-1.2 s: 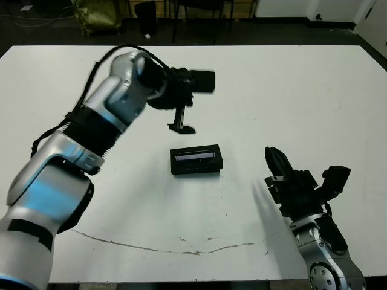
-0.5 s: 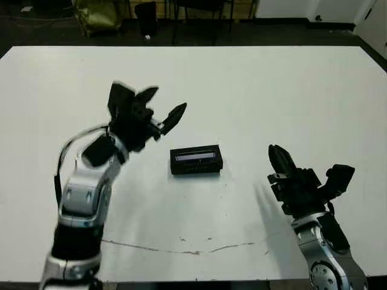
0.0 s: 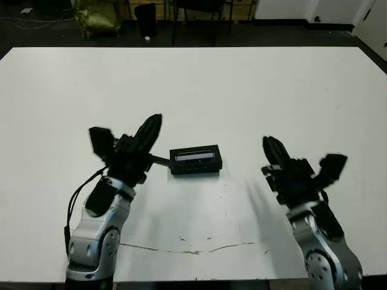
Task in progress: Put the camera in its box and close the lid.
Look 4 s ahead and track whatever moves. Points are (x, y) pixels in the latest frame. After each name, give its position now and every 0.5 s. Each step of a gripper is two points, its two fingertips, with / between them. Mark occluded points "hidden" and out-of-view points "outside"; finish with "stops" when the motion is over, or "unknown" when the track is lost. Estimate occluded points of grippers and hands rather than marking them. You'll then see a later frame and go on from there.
left gripper: (161, 115)/(157, 115) (151, 115)/(148, 114) (187, 99)/(182, 99) (195, 109)/(190, 110) (189, 123)/(184, 124) (190, 124)/(185, 124) (174, 122)/(170, 123) (91, 111)/(87, 111) (76, 126)/(72, 126)
right gripper: (264, 137)/(270, 137) (246, 123)/(251, 123) (262, 132)/(267, 131) (273, 137)/(279, 137) (273, 138)/(279, 138) (273, 138)/(278, 138) (273, 137)/(278, 137) (276, 135)/(282, 134) (275, 140)/(282, 140)

